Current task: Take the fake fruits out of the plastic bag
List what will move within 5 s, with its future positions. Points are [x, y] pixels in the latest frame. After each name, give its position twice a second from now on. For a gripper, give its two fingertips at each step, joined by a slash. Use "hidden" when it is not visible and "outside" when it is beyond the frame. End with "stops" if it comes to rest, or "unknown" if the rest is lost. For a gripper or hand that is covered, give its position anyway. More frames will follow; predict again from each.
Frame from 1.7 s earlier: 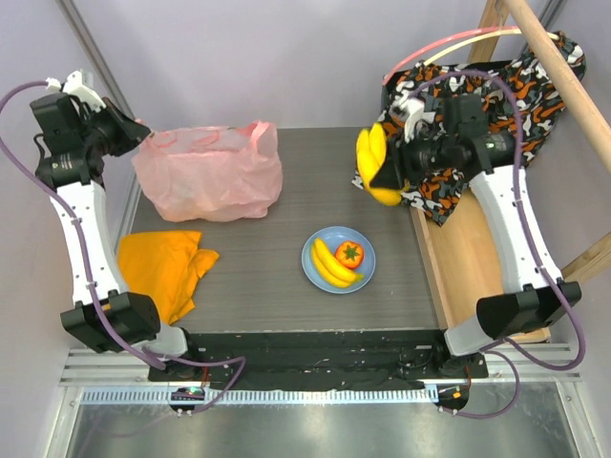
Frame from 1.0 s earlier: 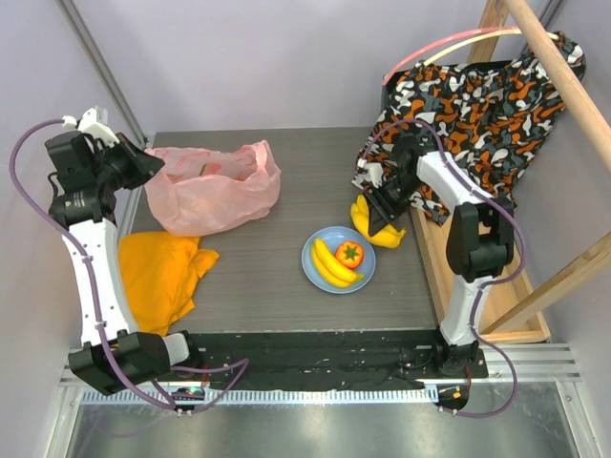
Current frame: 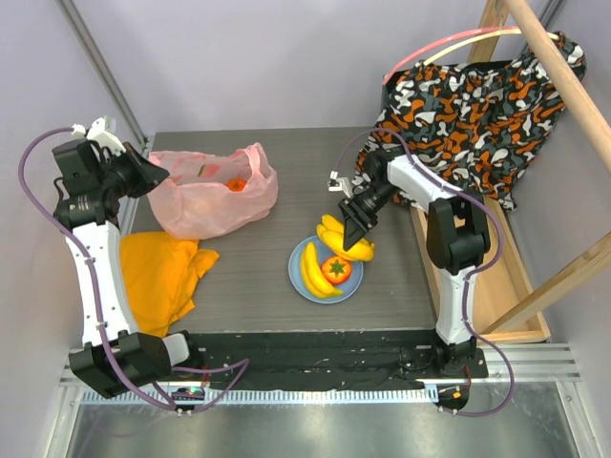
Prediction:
large yellow banana bunch: [344, 239] [341, 250] [330, 260] [326, 259] [324, 259] [323, 258] [325, 254] [317, 255] [316, 260] [322, 261] [327, 260]
red-orange tomato: [336, 270] [334, 271] [335, 271] [347, 262] [348, 261] [348, 260] [348, 258] [346, 257] [346, 258] [350, 260] [353, 261]
robot's left gripper: [166, 172]/[167, 171] [169, 177]/[170, 177] [172, 183]/[172, 183] [176, 194]/[176, 194] [179, 199]/[179, 199] [180, 201]/[180, 201] [180, 201]/[180, 201] [182, 203]/[182, 202] [182, 202]/[182, 202] [184, 204]/[184, 204] [188, 210]/[188, 210]
robot's right gripper: [346, 248]/[349, 244] [342, 253]/[345, 250] [330, 261]/[333, 263] [332, 251]/[338, 261] [335, 253]/[346, 259] [328, 257]/[339, 258] [332, 252]/[332, 252] [316, 250]/[317, 250] [311, 257]/[312, 257] [297, 264]/[318, 260] [283, 238]/[307, 225]

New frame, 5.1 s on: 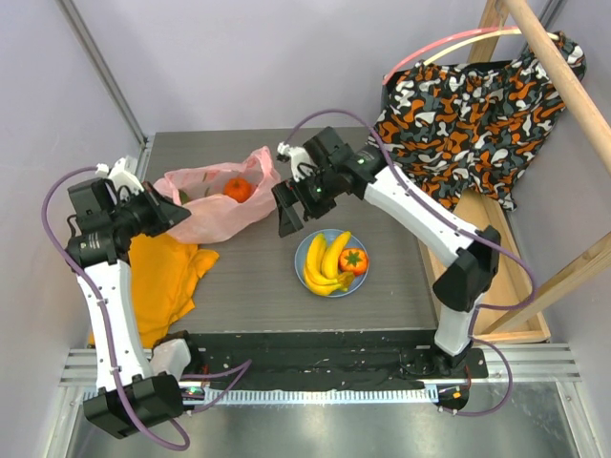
pink plastic bag: [220, 199] [221, 199] [221, 200] [256, 164] [286, 175] [298, 194] [298, 197] [296, 197] [290, 211] [275, 226] [264, 234]
oblong yellow mango: hidden [189, 206] [189, 206] hidden hidden hidden hidden [264, 200] [282, 207] [273, 227] [262, 239]
small orange pumpkin: [238, 190] [237, 189] [237, 189] hidden [308, 168] [288, 180] hidden hidden [305, 199] hidden hidden
robot's left gripper: [188, 211]/[189, 211] [197, 229]/[197, 229] [197, 230]/[198, 230] [198, 148]/[198, 148] [234, 172]/[235, 172] [242, 239]/[242, 239] [242, 235]/[242, 235] [240, 233]/[240, 233] [232, 231]/[233, 231] [230, 259]/[230, 259] [229, 260]/[229, 260]
robot's right gripper: [281, 235]/[304, 220] [261, 197]/[286, 180] [246, 178]/[266, 168] [311, 109]/[311, 109] [345, 173]/[345, 173] [348, 204]/[367, 194] [305, 214]/[307, 210] [297, 207]/[297, 205] [278, 231]/[279, 228] [259, 237]/[263, 226] [255, 245]/[265, 221]

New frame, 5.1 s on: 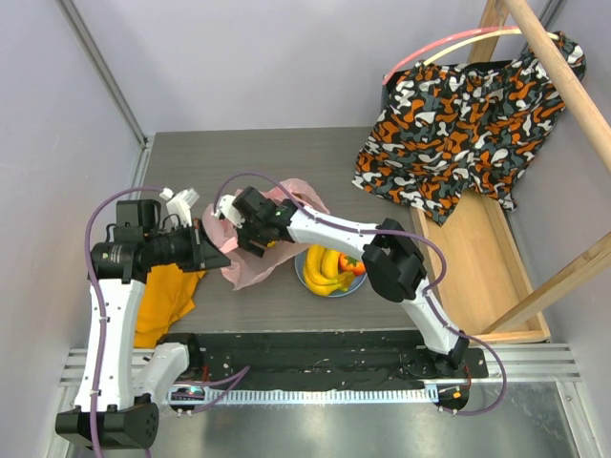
pink plastic bag: [264, 234] [261, 230] [260, 228] [264, 243] [265, 250] [259, 246] [259, 245] [255, 246] [258, 246] stops
oblong yellow mango: [262, 239] hidden hidden hidden hidden hidden [240, 252] [249, 245] [250, 235] [249, 224] [260, 220]
small orange pumpkin: hidden [275, 207] [285, 204] [273, 223] hidden hidden hidden [271, 235] [271, 232] [270, 229] [270, 227]
robot's left gripper: [229, 261]/[230, 260] [230, 259]/[230, 259] [231, 256]/[231, 256] [223, 254]/[223, 254] [226, 280]/[226, 280] [226, 280]/[226, 280] [227, 279]/[228, 279] [228, 272]/[229, 272] [221, 282]/[222, 282] [222, 286]/[222, 286] [223, 262]/[223, 262]
robot's right gripper: [255, 246]/[266, 221] [258, 239]/[262, 230] [259, 230]/[259, 230] [246, 259]/[248, 252] [237, 259]/[244, 237] [248, 261]/[255, 238] [252, 245]/[253, 241] [249, 241]/[254, 224] [247, 256]/[257, 233] [251, 249]/[254, 240] [272, 226]/[274, 215]

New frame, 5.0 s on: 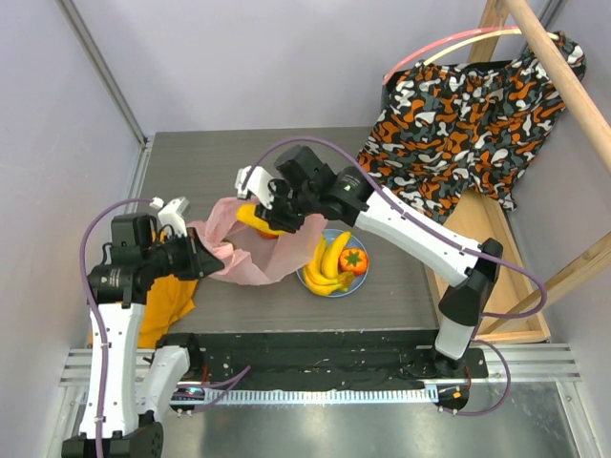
pink plastic bag: [260, 242] [257, 235] [257, 231] [256, 231] [256, 232] [256, 232] [256, 232] [256, 232] [257, 233] [257, 234] [250, 229]
oblong yellow mango: [259, 219] [305, 232] [347, 241] [355, 227] [347, 225] [346, 226] [347, 223] [356, 212] [359, 208] [356, 206] [353, 215]
robot's left gripper: [223, 262]/[223, 262] [219, 234]/[219, 234] [218, 232]/[218, 232] [211, 231]/[211, 231] [203, 232]/[203, 232] [204, 233]/[205, 232] [205, 233]/[205, 233] [205, 234]/[205, 234] [206, 237]/[206, 237] [204, 240]/[205, 240] [187, 199]/[187, 199]
robot's right gripper: [272, 226]/[274, 215] [312, 238]/[312, 226] [371, 248]/[373, 237] [363, 227]/[367, 219] [350, 227]/[355, 220] [349, 229]/[350, 228] [348, 233]/[349, 232] [348, 217]/[360, 208] [350, 200]/[374, 196] [354, 212]/[364, 211] [353, 206]/[364, 203]

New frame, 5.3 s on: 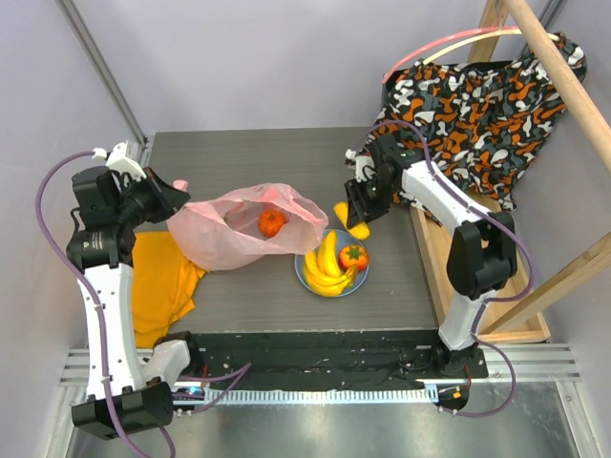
pink plastic bag: [246, 226] [248, 227] [248, 228] [249, 228] [237, 219] [226, 216] [226, 218] [229, 219] [237, 224] [242, 224] [256, 185]
oblong yellow mango: [351, 220] [337, 235] [336, 237] [336, 236] [332, 232] [327, 226] [328, 228] stops
small orange pumpkin: [272, 222] [272, 223] [272, 224] [272, 224] hidden [247, 225] [247, 225] [247, 225] [247, 226] [247, 227] hidden
robot's left gripper: [187, 194]/[187, 194] [187, 202]/[187, 202] [188, 204]/[189, 204] [190, 204]/[190, 204] [163, 185]/[163, 185] [166, 185]/[166, 185] [168, 186]/[169, 186] [178, 194]/[178, 194] [200, 238]/[201, 238] [201, 240]/[201, 240] [192, 159]/[192, 159]
robot's right gripper: [350, 227]/[361, 224] [332, 239]/[342, 235] [333, 240]/[342, 235] [331, 244]/[348, 236] [331, 242]/[349, 234] [334, 235]/[341, 232] [333, 239]/[337, 238] [333, 224]/[342, 221] [293, 159]/[310, 142] [289, 207]/[307, 182] [301, 128]/[303, 127]

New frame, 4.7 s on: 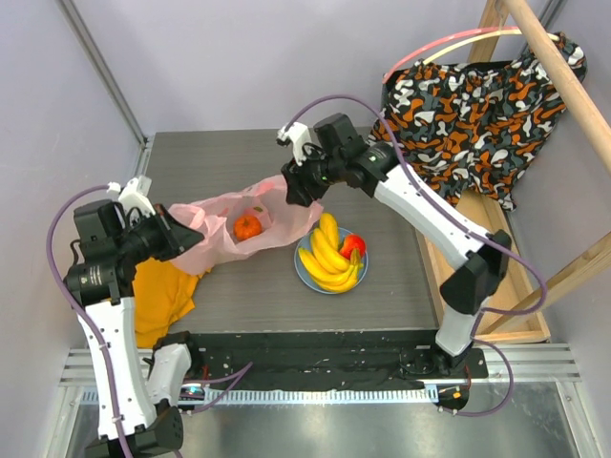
pink plastic bag: [243, 222] [264, 163] [280, 187] [281, 204] [274, 202] [269, 209] [264, 231] [258, 226] [247, 241] [242, 257] [240, 256]
small orange pumpkin: [247, 227] hidden [294, 177] hidden hidden hidden hidden hidden hidden hidden hidden
robot's left gripper: [201, 233]/[202, 233] [188, 130]/[189, 130] [225, 234]/[225, 234] [224, 235]/[224, 234] [223, 232]/[224, 232] [223, 234]/[223, 234] [224, 239]/[224, 239] [224, 245]/[225, 245] [214, 270]/[215, 271] [220, 277]/[220, 277] [220, 279]/[220, 280]
robot's right gripper: [289, 199]/[298, 187] [317, 108]/[319, 107] [335, 204]/[349, 195] [289, 225]/[297, 196] [284, 213]/[284, 213] [271, 226]/[271, 226] [260, 236]/[261, 231] [267, 233]/[279, 206] [245, 257]/[253, 228] [247, 255]/[257, 224] [248, 244]/[252, 229]

